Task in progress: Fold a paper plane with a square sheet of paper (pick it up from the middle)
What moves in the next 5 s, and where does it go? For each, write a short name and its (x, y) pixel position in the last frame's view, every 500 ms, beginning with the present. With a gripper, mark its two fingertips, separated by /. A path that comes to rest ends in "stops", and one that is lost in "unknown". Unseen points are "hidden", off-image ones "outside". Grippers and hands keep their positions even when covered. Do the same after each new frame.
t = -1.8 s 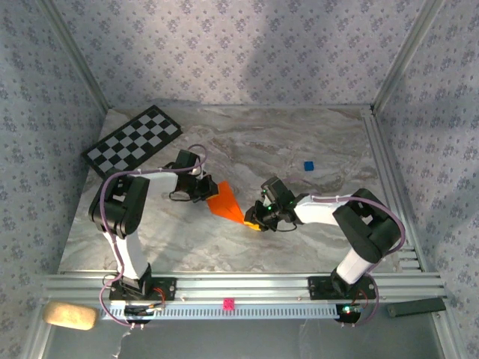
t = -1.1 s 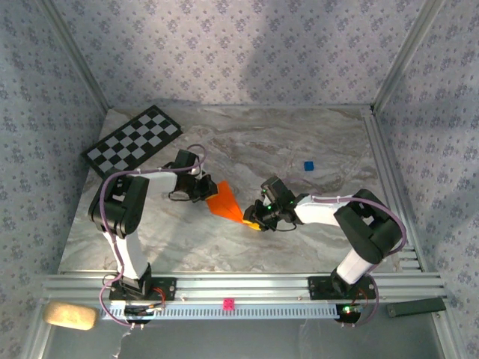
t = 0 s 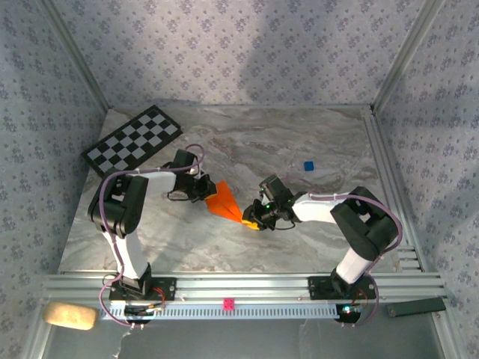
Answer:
orange folded paper: (223, 202) (223, 202) (223, 202) (226, 200) (231, 197) (237, 194) (260, 185) (277, 179) (274, 177) (268, 176) (261, 182)
robot's left gripper: (215, 194)/(216, 194) (215, 194)/(216, 194) (215, 194)/(216, 194) (215, 194)/(216, 194) (213, 194)/(219, 190) (214, 180)/(222, 176) (210, 183)/(218, 179) (207, 184)/(215, 180) (185, 175)/(196, 170) (173, 182)/(185, 175) (166, 184)/(178, 175)
robot's right gripper: (243, 221)/(247, 224) (243, 216)/(247, 219) (240, 214)/(245, 217) (239, 215)/(242, 217) (243, 213)/(243, 213) (254, 207)/(254, 207) (268, 199)/(268, 199) (283, 200)/(283, 200) (275, 185)/(276, 185) (277, 183)/(278, 183) (262, 206)/(263, 205)

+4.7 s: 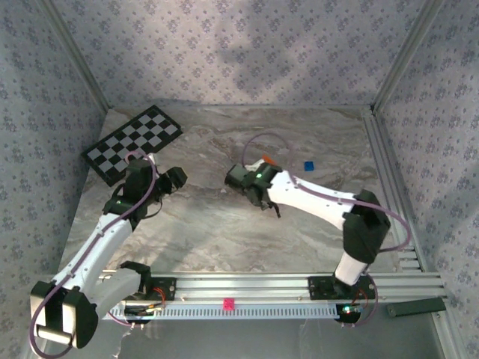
orange folded paper: (265, 175) (259, 187) (253, 198) (248, 203) (244, 204) (240, 205) stops
robot's left gripper: (171, 182)/(183, 174) (163, 185)/(175, 175) (174, 184)/(185, 175) (193, 186)/(201, 180) (216, 184)/(219, 182) (232, 188)/(233, 187) (230, 198)/(231, 197) stops
robot's right gripper: (278, 190)/(278, 190) (250, 217)/(253, 214) (253, 209)/(258, 209) (252, 214)/(254, 214) (241, 214)/(243, 215) (247, 196)/(252, 199) (252, 200)/(259, 205) (250, 201)/(256, 206) (247, 198)/(252, 202) (243, 192)/(249, 195) (243, 195)/(248, 198)

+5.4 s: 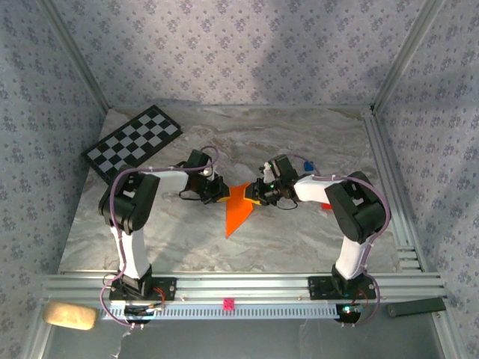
robot's left gripper: (229, 198)/(230, 197) (229, 198)/(230, 197) (227, 186)/(234, 185) (234, 213)/(243, 219) (231, 215)/(239, 222) (231, 216)/(235, 220) (232, 217)/(233, 218) (234, 219)/(236, 221) stops
robot's right gripper: (244, 197)/(248, 199) (247, 199)/(248, 199) (251, 195)/(251, 195) (252, 192)/(252, 192) (251, 193)/(251, 193) (251, 192)/(252, 193) (251, 191)/(253, 193) (263, 186)/(270, 192) (263, 193)/(270, 198) (256, 197)/(262, 200) (248, 201)/(253, 204)

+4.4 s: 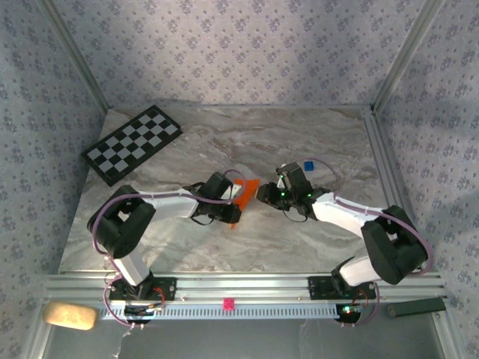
robot's right gripper: (257, 195)/(264, 198) (250, 201)/(256, 203) (242, 200)/(243, 200) (239, 198)/(239, 199) (238, 199)/(239, 199) (237, 197)/(238, 198) (236, 197)/(238, 198) (236, 197)/(237, 198) (234, 197)/(236, 198) (249, 193)/(251, 194) (255, 208)/(256, 208)

